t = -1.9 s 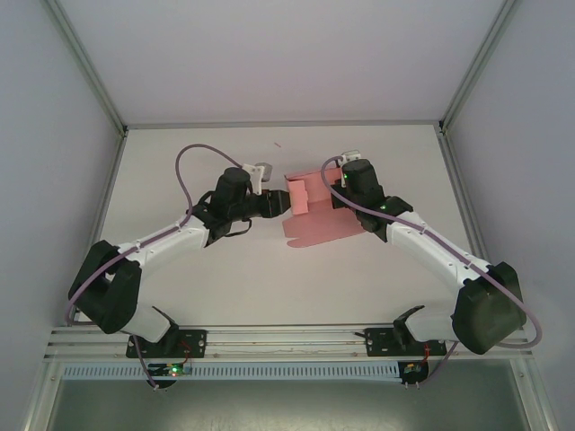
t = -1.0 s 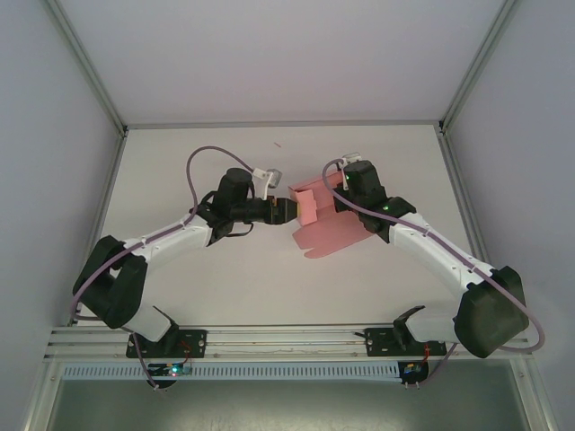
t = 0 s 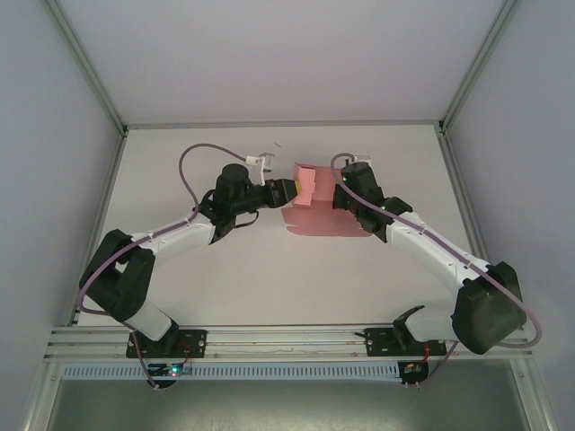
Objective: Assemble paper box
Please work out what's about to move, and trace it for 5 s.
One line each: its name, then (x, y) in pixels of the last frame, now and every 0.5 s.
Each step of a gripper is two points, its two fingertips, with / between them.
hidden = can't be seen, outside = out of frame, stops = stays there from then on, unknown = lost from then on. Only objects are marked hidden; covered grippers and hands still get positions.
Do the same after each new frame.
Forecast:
pink paper box: (324, 200) (314, 204) (303, 207) (298, 207) (295, 203) (297, 204) (299, 211) (298, 220) (297, 229) (298, 219) (277, 247)
robot's left gripper: (296, 187)/(302, 186) (293, 187)/(301, 188) (284, 196)/(287, 197) (277, 187)/(277, 187) (272, 191)/(273, 191) (267, 190)/(267, 190) (266, 199)/(266, 199) (265, 203)/(265, 203) (290, 203)/(291, 203) (293, 192)/(293, 192) (281, 207)/(282, 208)
robot's right gripper: (343, 186)/(343, 186) (340, 186)/(340, 186) (329, 192)/(329, 192) (324, 192)/(324, 192) (330, 184)/(330, 184) (328, 180)/(329, 180) (308, 183)/(330, 178) (318, 183)/(350, 174) (325, 193)/(352, 193) (306, 195)/(329, 191) (362, 198)/(392, 204)

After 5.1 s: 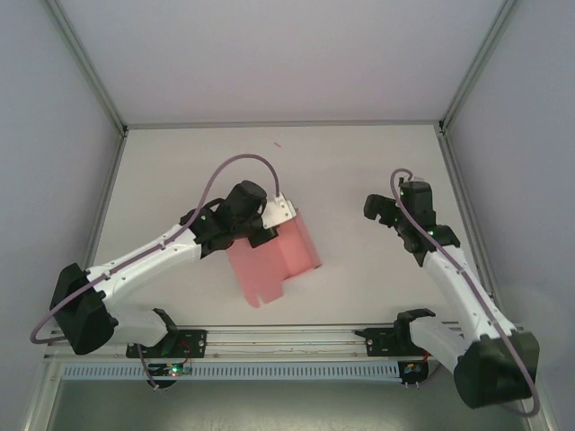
pink paper box: (271, 254) (273, 260) (277, 261) (275, 255) (272, 248) (268, 241) (282, 236) (283, 232) (280, 227) (278, 223) (283, 198)
robot's left gripper: (277, 219)/(277, 219) (288, 240)/(287, 243) (305, 194)/(303, 230) (182, 178)/(218, 180) (180, 183)/(216, 184) (197, 176)/(230, 186) (241, 215)/(257, 235) (249, 212)/(257, 224) (254, 216)/(254, 216) (251, 214)/(251, 214) (255, 187)/(255, 187)
robot's right gripper: (373, 200)/(404, 208) (379, 200)/(412, 208) (360, 201)/(392, 199) (290, 225)/(286, 191) (273, 229)/(263, 214) (290, 214)/(289, 213) (307, 214)/(307, 213) (309, 210)/(309, 210) (310, 208)/(310, 204) (313, 207)/(313, 205) (308, 178)/(309, 178)

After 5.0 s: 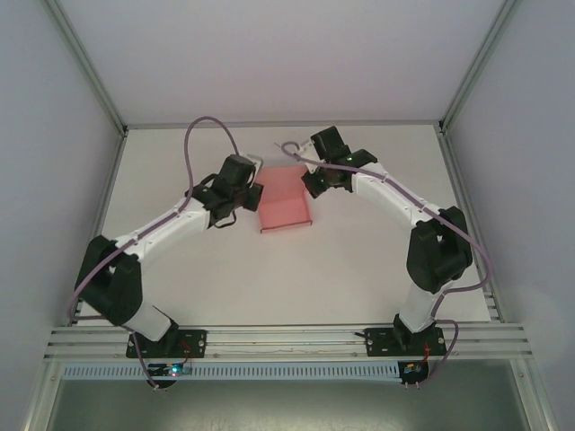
pink paper box: (283, 198) (282, 192) (284, 201) (291, 208) (289, 209) (288, 209) (286, 207) (289, 207) stops
robot's left gripper: (254, 188)/(255, 188) (262, 178)/(263, 178) (263, 191)/(264, 191) (270, 213)/(270, 213) (262, 227)/(278, 227) (239, 212)/(270, 209) (249, 209)/(272, 201) (264, 205)/(277, 201) (265, 208)/(277, 205) (267, 208)/(278, 205) (260, 217)/(279, 212)
robot's right gripper: (308, 179)/(308, 178) (306, 179)/(306, 179) (305, 190)/(306, 190) (313, 206)/(314, 206) (311, 214)/(311, 214) (311, 215)/(311, 215) (308, 217)/(308, 217) (300, 233)/(317, 224) (306, 218)/(334, 207) (305, 194)/(325, 196) (306, 200)/(318, 203)

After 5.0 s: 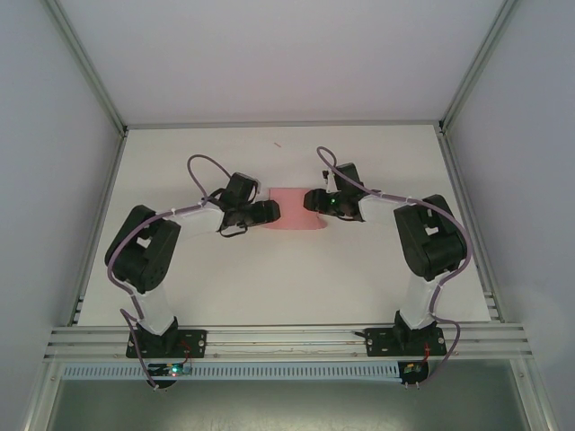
pink paper box: (293, 208) (294, 209) (295, 210) (288, 212) (288, 210) (290, 203) (299, 198) (300, 200) (297, 204) (290, 217) (287, 241)
robot's left gripper: (260, 217)/(279, 213) (262, 200)/(279, 195) (272, 202)/(274, 201) (266, 205)/(266, 205) (266, 205)/(266, 204) (253, 176)/(275, 184) (281, 196)/(292, 231) (281, 201)/(287, 228) (284, 201)/(287, 212) (271, 217)/(274, 229) (273, 238)/(275, 247)
robot's right gripper: (307, 200)/(318, 203) (307, 199)/(318, 200) (307, 201)/(321, 203) (303, 198)/(320, 203) (297, 209)/(308, 215) (304, 195)/(311, 200) (314, 197)/(319, 205) (314, 197)/(317, 207) (313, 193)/(318, 211) (359, 181)/(385, 186) (320, 213)/(336, 201)

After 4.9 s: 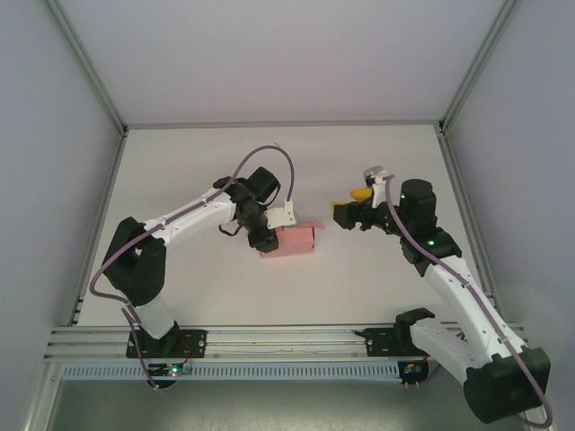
pink paper box: (287, 241) (286, 243) (285, 242) (283, 240) (282, 239) (283, 232) (280, 229) (277, 229) (276, 230) (274, 229) (273, 225)
robot's left gripper: (273, 236)/(276, 246) (273, 240)/(274, 249) (273, 239)/(275, 248) (270, 238)/(273, 246) (270, 236)/(274, 244) (274, 227)/(278, 235) (275, 212)/(286, 228) (249, 200)/(264, 220) (247, 217)/(255, 225) (242, 212)/(250, 220) (247, 213)/(247, 214)
robot's right gripper: (331, 203)/(350, 192) (309, 225)/(319, 216) (312, 230)/(317, 225) (308, 221)/(308, 221) (306, 219)/(307, 219) (310, 215)/(310, 215) (307, 213)/(307, 213) (305, 213)/(305, 213) (301, 212)/(301, 212) stops

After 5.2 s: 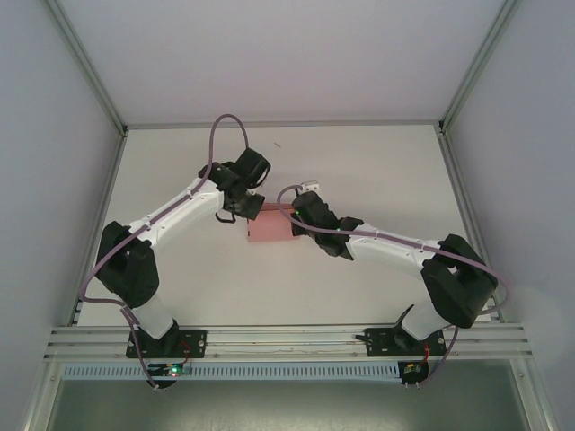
pink paper box: (273, 223) (272, 221) (273, 222) (275, 224) (279, 226) (283, 229) (287, 233) (290, 239) (290, 242) stops
robot's left gripper: (249, 208)/(249, 208) (250, 205)/(250, 205) (250, 208)/(250, 208) (251, 216)/(251, 216) (256, 214)/(256, 214) (259, 221)/(259, 221) (262, 225)/(262, 225) (260, 230)/(268, 232) (253, 230)/(285, 234) (244, 241)/(269, 231) (260, 239)/(267, 236)
robot's right gripper: (299, 211)/(299, 211) (299, 212)/(299, 212) (299, 212)/(299, 212) (300, 213)/(300, 213) (296, 216)/(304, 214) (287, 209)/(308, 208) (301, 218)/(319, 223) (311, 222)/(317, 225) (314, 223)/(317, 225) (311, 221)/(313, 222) (310, 221)/(312, 222)

